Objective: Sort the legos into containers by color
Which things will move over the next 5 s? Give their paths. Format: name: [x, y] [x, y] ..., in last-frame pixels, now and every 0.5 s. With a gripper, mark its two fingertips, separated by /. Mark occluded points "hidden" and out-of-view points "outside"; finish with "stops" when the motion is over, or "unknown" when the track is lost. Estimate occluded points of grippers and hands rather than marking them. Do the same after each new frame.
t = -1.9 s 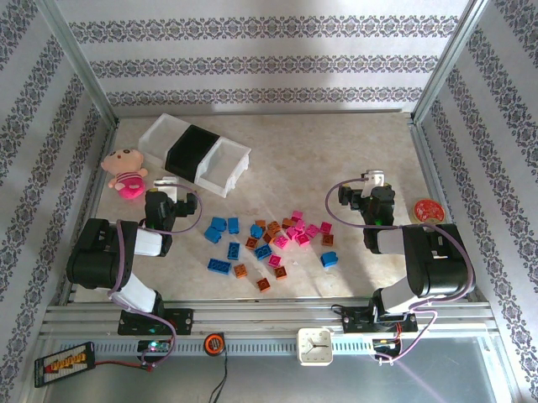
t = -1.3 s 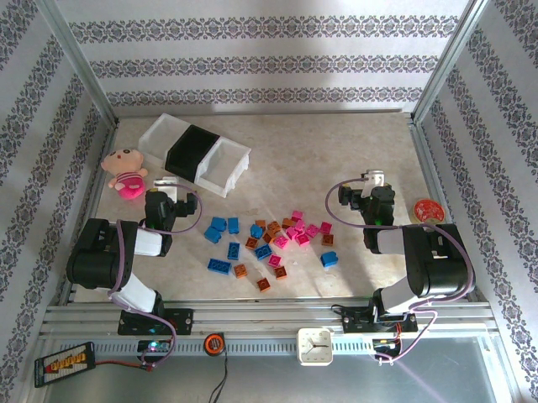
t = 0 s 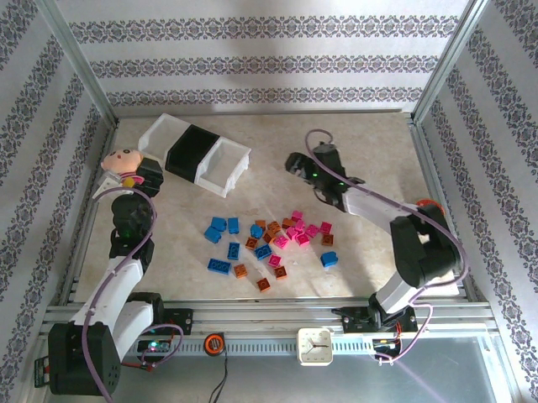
white and black three-compartment container: [194, 154] [194, 154] [194, 154] [207, 157] [242, 161] [266, 170] [267, 182] stops
robot's left gripper: [130, 178]/[146, 158] [139, 178]/[153, 161] [152, 178]/[165, 164] [157, 180]/[171, 166] [163, 181]/[176, 168] [169, 181]/[182, 168] [174, 184]/[188, 171] [177, 189]/[194, 174] [179, 196]/[196, 181] stops
robot's right gripper: [293, 161]/[315, 172] [239, 160]/[253, 170] [235, 162]/[244, 169] [249, 161]/[251, 162] [295, 150]/[296, 151] [317, 168]/[318, 168] [319, 173]/[320, 174] [320, 166]/[336, 171] [316, 237]/[337, 239] [319, 258]/[339, 258] [319, 255]/[330, 255]

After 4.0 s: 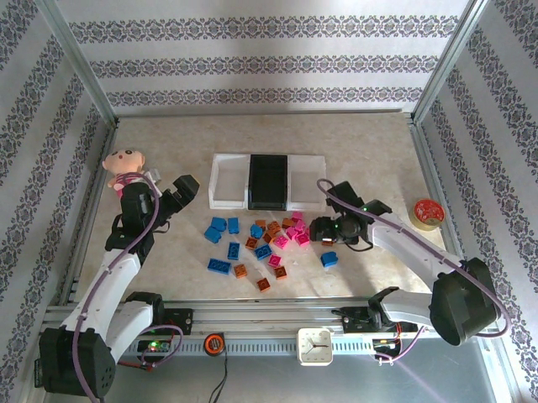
blue lego brick: [329, 259] hidden hidden hidden [299, 179] [298, 178] [295, 173] hidden hidden hidden [293, 170]
robot's left gripper: [179, 195]/[196, 181] [183, 201]/[199, 185] [181, 199]/[197, 184] [181, 202]/[198, 186] [180, 208]/[198, 192] [181, 208]/[199, 192] [181, 209]/[199, 193] [191, 218]/[212, 208] [198, 231]/[219, 228] [207, 228]/[223, 227] [204, 236]/[220, 236]
robot's right gripper: [315, 235]/[337, 237] [319, 258]/[339, 258] [319, 256]/[330, 256] [305, 183]/[315, 184] [292, 170]/[310, 172] [281, 173]/[290, 174] [280, 168]/[285, 169] [278, 170]/[291, 171] [287, 179]/[302, 181] [293, 177]/[307, 180] [296, 176]/[311, 180]

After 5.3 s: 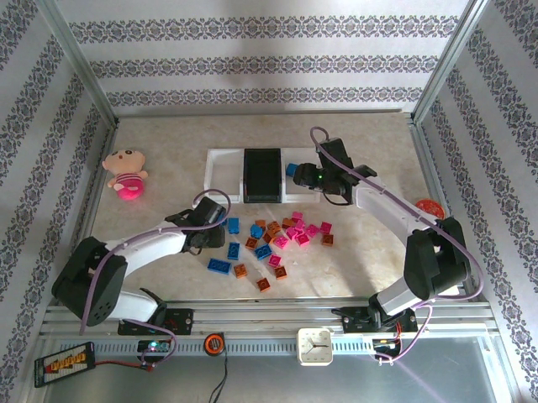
orange lego brick: [328, 240] [328, 240] [328, 240] [328, 240] hidden hidden hidden [252, 182] stops
robot's left gripper: [205, 237]/[219, 237] [266, 182]/[280, 184] [303, 164]/[317, 165] [294, 152]/[317, 154] [233, 192]/[261, 194] [199, 202]/[227, 201] [192, 211]/[221, 211] [193, 229]/[222, 228] [225, 256]/[247, 262] [234, 276]/[254, 284] [235, 264]/[254, 273]
robot's right gripper: [299, 176]/[314, 181] [319, 192]/[334, 198] [331, 217]/[348, 223] [325, 231]/[342, 237] [319, 237]/[333, 241] [322, 236]/[328, 238] [268, 174]/[275, 174] [255, 170]/[272, 171] [277, 195]/[295, 195] [292, 199]/[309, 200] [295, 199]/[312, 201]

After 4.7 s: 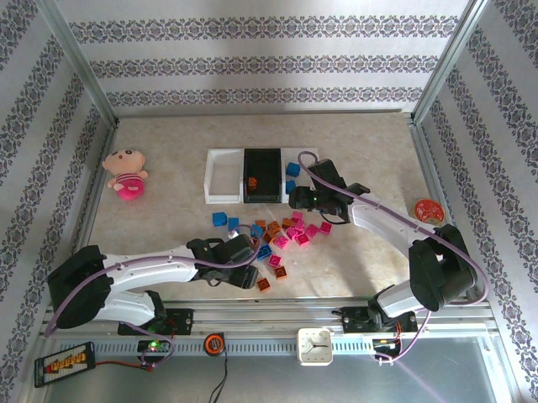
orange lego brick: [280, 272] [280, 272] [280, 272] [280, 272] [280, 272] [280, 272] hidden hidden hidden [260, 186] [268, 190]
robot's left gripper: [231, 270]/[251, 278] [234, 265]/[251, 272] [237, 267]/[247, 272] [246, 221]/[257, 224] [255, 175]/[265, 176] [253, 165]/[278, 166] [220, 197]/[248, 198] [203, 212]/[232, 211] [203, 225]/[231, 224] [207, 232]/[234, 232] [242, 255]/[267, 267]
robot's right gripper: [294, 199]/[312, 201] [295, 198]/[312, 200] [297, 196]/[315, 199] [301, 196]/[318, 199] [306, 210]/[323, 213] [286, 252]/[304, 248] [273, 274]/[290, 266] [279, 267]/[286, 265] [267, 193]/[274, 192] [255, 176]/[267, 175] [268, 181]/[287, 181]

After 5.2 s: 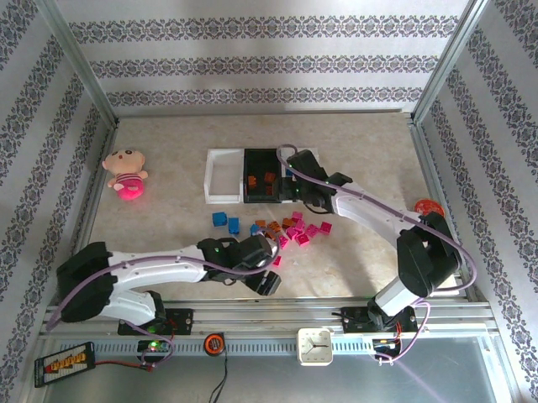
pink lego brick: [325, 228] [325, 228] [325, 228] [325, 228] hidden [325, 228] [325, 228] [326, 229] hidden [223, 182] [223, 188]
robot's left gripper: [253, 269]/[274, 284] [259, 280]/[272, 292] [260, 270]/[267, 276] [260, 182]/[268, 184] [265, 163]/[279, 165] [252, 164]/[279, 164] [220, 206]/[246, 206] [210, 212]/[236, 211] [201, 216]/[228, 214] [188, 227]/[216, 225] [189, 234]/[216, 232]
robot's right gripper: [279, 189]/[297, 189] [291, 190]/[310, 192] [298, 190]/[317, 192] [304, 201]/[324, 203] [309, 218]/[329, 220] [310, 225]/[329, 226] [319, 217]/[336, 223] [323, 221]/[332, 225] [326, 216]/[332, 218] [232, 177]/[238, 177] [211, 174]/[225, 173]

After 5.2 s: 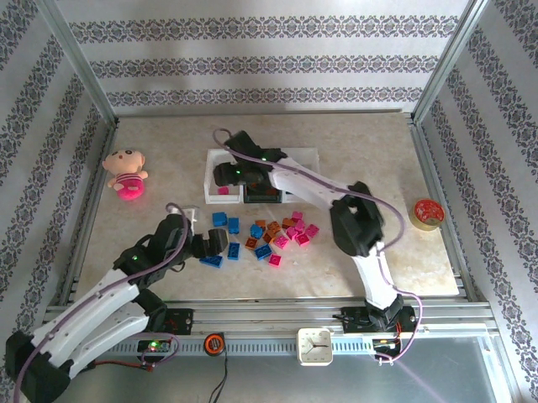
pink lego brick: [274, 261] [274, 261] hidden hidden hidden hidden [232, 170] hidden [219, 170] stops
robot's left gripper: [197, 237]/[224, 236] [255, 262]/[275, 272] [268, 259]/[285, 268] [271, 259]/[283, 268] [265, 236]/[273, 240] [225, 177]/[233, 177] [224, 166]/[240, 164] [221, 175]/[249, 173] [206, 212]/[232, 208] [198, 217]/[225, 212] [187, 228]/[215, 223]
robot's right gripper: [220, 177]/[236, 175] [289, 196]/[306, 197] [306, 194]/[323, 196] [312, 194]/[328, 198] [313, 196]/[329, 199] [315, 204]/[331, 208] [315, 225]/[332, 228] [298, 240]/[315, 239] [295, 242]/[310, 239] [300, 241]/[308, 239] [267, 203]/[274, 201]

